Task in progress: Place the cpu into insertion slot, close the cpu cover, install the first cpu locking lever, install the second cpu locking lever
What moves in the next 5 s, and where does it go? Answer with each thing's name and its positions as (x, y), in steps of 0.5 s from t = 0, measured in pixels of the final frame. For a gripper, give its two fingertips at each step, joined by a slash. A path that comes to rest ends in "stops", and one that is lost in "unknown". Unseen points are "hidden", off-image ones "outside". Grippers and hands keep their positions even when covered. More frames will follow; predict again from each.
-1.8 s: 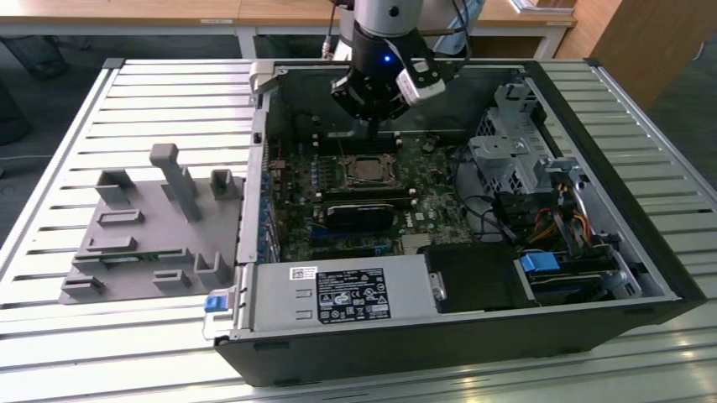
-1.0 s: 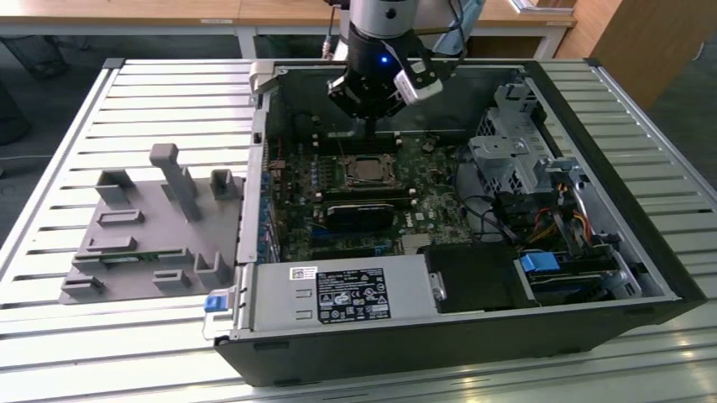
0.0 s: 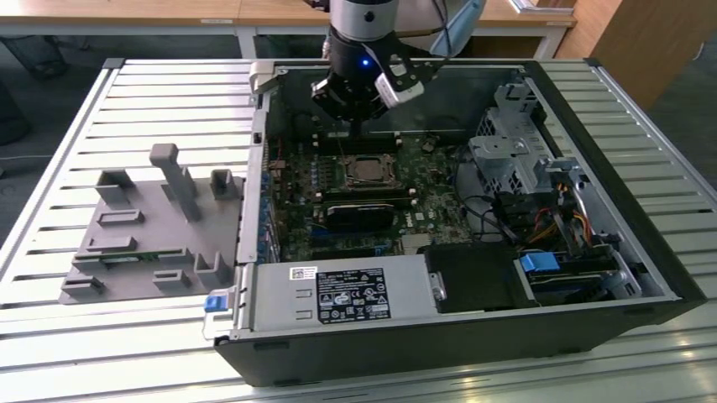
metal cpu locking lever: (341, 147) (341, 147) (341, 147) (341, 147) (341, 147) (341, 147) (341, 147) (344, 147) (348, 147) (352, 147) (356, 147)
gripper: (355, 139)/(354, 139) (345, 141)/(345, 141) (336, 141)/(336, 142) (332, 142)/(331, 142) (330, 141)/(329, 141) (329, 140)/(329, 140) (329, 139)/(328, 139) (329, 138)/(329, 138) (334, 138)/(334, 138) (342, 137)/(342, 137) (352, 137)/(352, 137)

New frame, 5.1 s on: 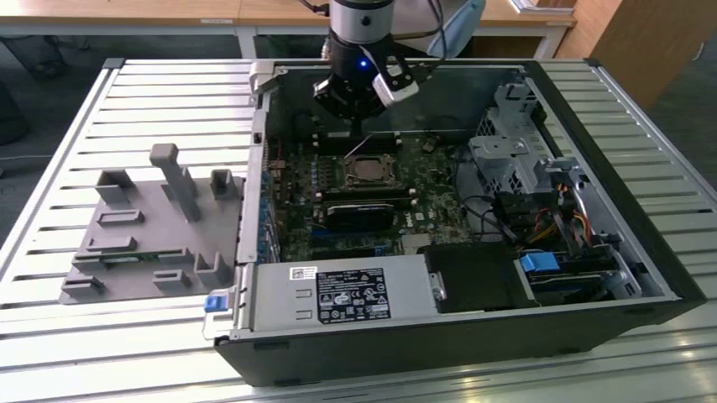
gripper: (354, 137)/(354, 137) (356, 136)/(355, 136) (357, 137)/(356, 137) (359, 139)/(359, 139) (362, 141)/(361, 141) (364, 141)/(364, 141) (367, 143)/(367, 143) (370, 144)/(370, 144) stops

